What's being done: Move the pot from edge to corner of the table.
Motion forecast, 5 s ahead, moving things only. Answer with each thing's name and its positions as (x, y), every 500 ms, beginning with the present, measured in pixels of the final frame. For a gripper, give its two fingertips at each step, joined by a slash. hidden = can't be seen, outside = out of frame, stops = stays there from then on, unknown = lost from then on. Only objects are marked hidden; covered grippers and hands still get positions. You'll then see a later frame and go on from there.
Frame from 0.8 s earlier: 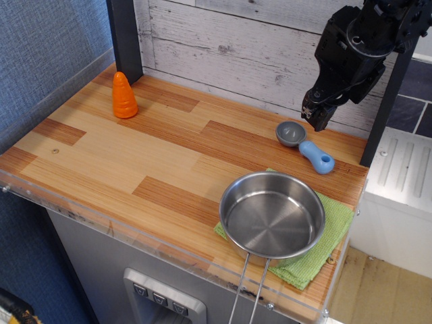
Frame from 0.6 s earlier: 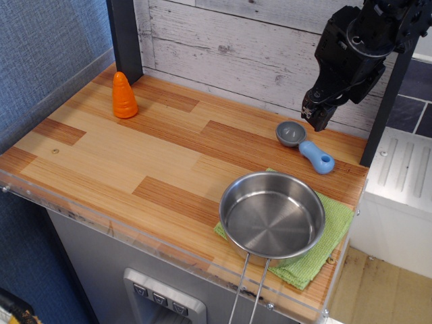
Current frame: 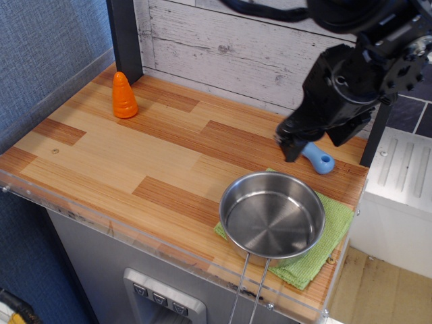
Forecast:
steel pot with wire handle: (271, 219) (271, 219) (271, 219) (271, 219) (271, 219) (271, 217) (272, 208) (272, 199) (272, 174) (271, 132) (250, 106)
black robot gripper: (290, 161)/(337, 145) (260, 154)/(319, 159) (239, 154)/(295, 164) (217, 163)/(266, 178) (209, 192)/(252, 210) (217, 205)/(246, 216) (219, 198)/(241, 208) (221, 192)/(236, 199) (220, 174)/(232, 179) (218, 144)/(229, 144) (200, 127)/(213, 121)

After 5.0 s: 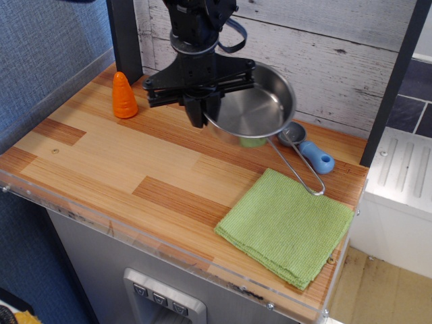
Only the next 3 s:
steel pot with wire handle: (250, 106) (225, 107) (208, 109) (202, 112) (196, 115) (194, 113) (194, 113)
black robot gripper: (200, 127)/(213, 121) (181, 133)/(194, 124) (169, 138)/(181, 128) (168, 142)/(178, 131) (167, 146)/(175, 135) (165, 146)/(179, 132) (153, 150)/(185, 128)

